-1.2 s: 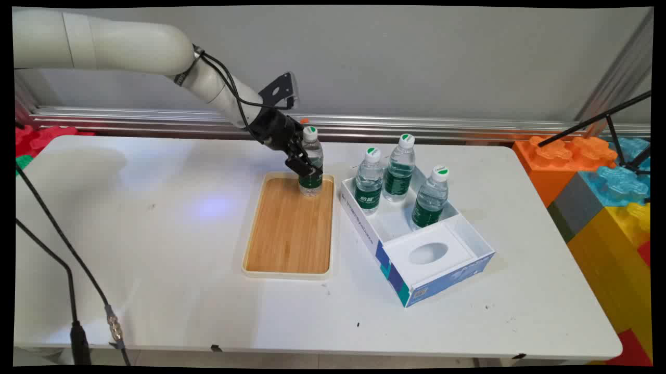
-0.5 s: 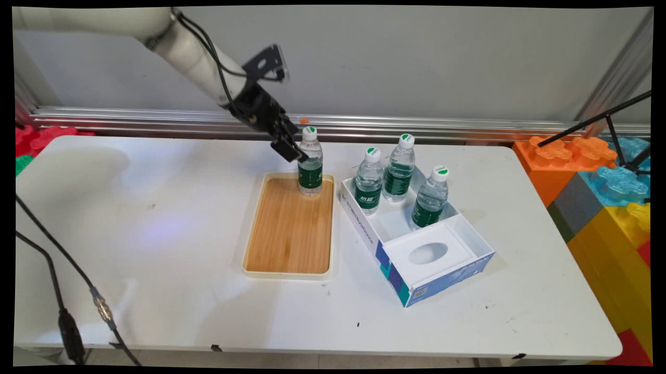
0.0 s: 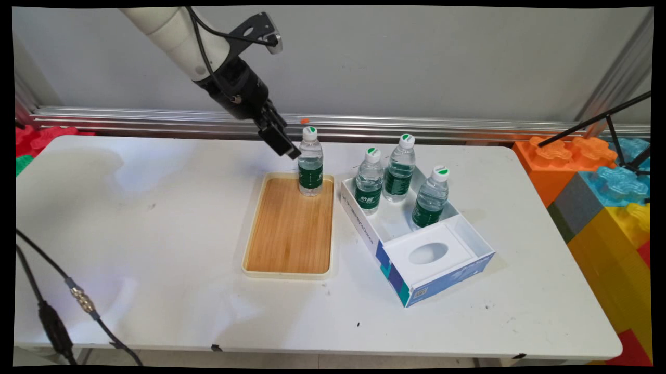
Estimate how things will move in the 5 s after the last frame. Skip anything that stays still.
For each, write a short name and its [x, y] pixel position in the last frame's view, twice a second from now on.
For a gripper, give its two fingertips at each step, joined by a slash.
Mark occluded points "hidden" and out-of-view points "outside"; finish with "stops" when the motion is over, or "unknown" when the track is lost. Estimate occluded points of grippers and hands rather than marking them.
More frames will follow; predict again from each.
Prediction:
water bottle with green label: [368, 183] [368, 183] [368, 183] [368, 183] [368, 183] [369, 177] [362, 153] [330, 131] [294, 155] [299, 176] [309, 187]
black robot gripper: [285, 154]/[298, 156] [309, 169]/[318, 169] [341, 177]/[348, 172] [363, 186]/[368, 178] [373, 193]/[379, 182] [375, 186]/[382, 177] [368, 162]/[376, 154] [335, 140]/[345, 133] [290, 165]/[307, 158] [293, 187]/[310, 178] [305, 199]/[321, 189]

